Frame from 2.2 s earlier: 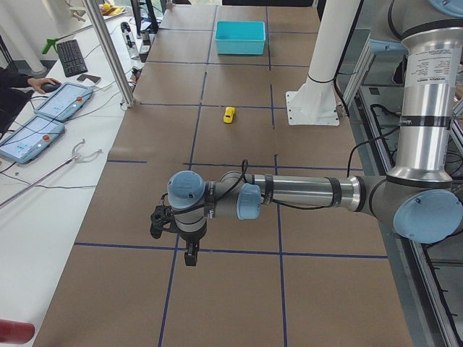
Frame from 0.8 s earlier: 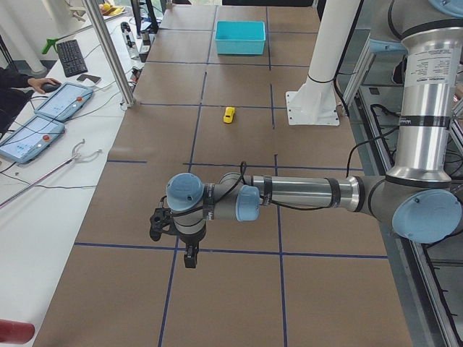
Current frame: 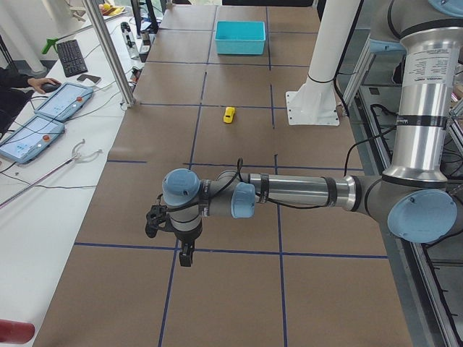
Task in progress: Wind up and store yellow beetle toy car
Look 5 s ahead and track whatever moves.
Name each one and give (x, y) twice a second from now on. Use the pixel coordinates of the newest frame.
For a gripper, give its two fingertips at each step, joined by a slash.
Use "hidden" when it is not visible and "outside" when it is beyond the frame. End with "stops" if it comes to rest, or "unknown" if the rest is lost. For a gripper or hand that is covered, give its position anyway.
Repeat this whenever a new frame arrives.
robot's left gripper: (189, 262)/(194, 235) (185, 220)/(194, 198) (194, 171)/(211, 158) (210, 128)/(230, 125) (220, 115)/(238, 118) (221, 106)/(238, 109) (226, 106)/(242, 108) (225, 108)/(241, 110) (221, 108)/(237, 111) (222, 109)/(238, 112) (225, 111)/(239, 113)

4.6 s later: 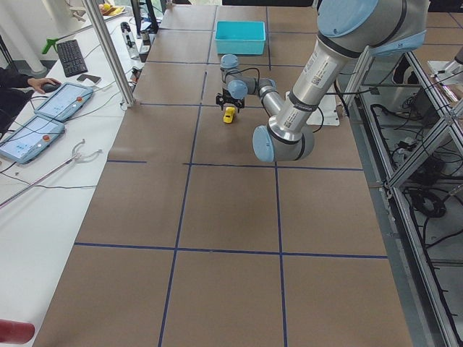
robot's left gripper: (223, 110)/(238, 112) (225, 111)/(239, 113) (225, 112)/(232, 113) (222, 112)/(230, 114) (221, 110)/(228, 111) (224, 111)/(231, 112) (225, 111)/(232, 112) (225, 112)/(232, 113) (224, 114)/(232, 116) (223, 118)/(231, 119) (223, 123)/(231, 124)

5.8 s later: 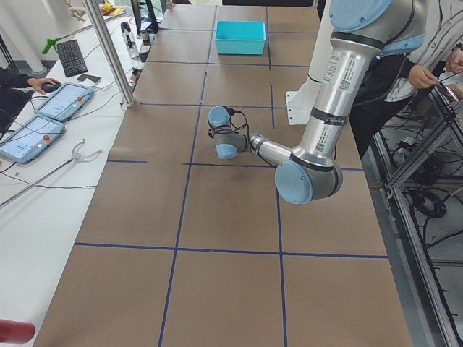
robot's left gripper: (220, 139)/(231, 141) (215, 141)/(232, 143) (211, 142)/(229, 142) (205, 138)/(222, 132) (197, 140)/(214, 131) (181, 160)/(196, 147) (169, 195)/(176, 177) (189, 240)/(194, 215) (211, 264)/(217, 237) (217, 263)/(223, 235) (216, 257)/(222, 229)
robot's right gripper: (240, 4)/outside (240, 4)/outside (240, 4)/outside (239, 3)/outside (235, 0)/outside (231, 5)/outside (230, 17)/(224, 12) (235, 24)/(226, 21) (239, 25)/(227, 23) (246, 36)/(232, 34) (247, 47)/(233, 46)

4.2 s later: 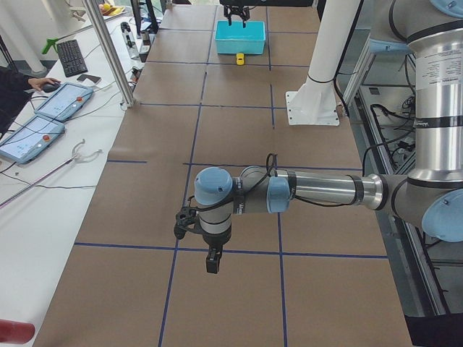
yellow beetle toy car: (240, 59) (240, 59) (240, 59) (240, 59) (240, 59) (240, 59) (240, 57) (239, 54) (240, 47) (241, 40) (242, 32)
robot's left gripper: (215, 269)/(221, 241) (217, 259)/(223, 232) (215, 257)/(221, 230) (215, 257)/(221, 230) (214, 256)/(220, 229) stops
robot's right gripper: (242, 29)/(230, 27) (246, 40)/(232, 38) (248, 51)/(234, 50) (244, 54)/(231, 54) (244, 56)/(231, 56) (244, 58)/(231, 58) (241, 60)/(234, 60) (241, 57)/(235, 57) (241, 43)/(234, 44) (244, 34)/(238, 35) (245, 33)/(239, 33)

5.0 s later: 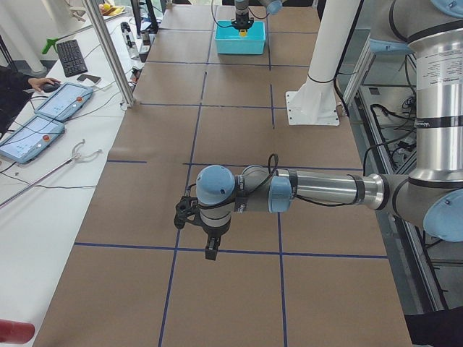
robot's right gripper: (245, 33)/(239, 33) (242, 27)/(236, 28) (243, 31)/(237, 31) (242, 34)/(236, 35) (245, 35)/(234, 36) (240, 29)/(228, 30) (234, 9)/(223, 6) outside outside stops

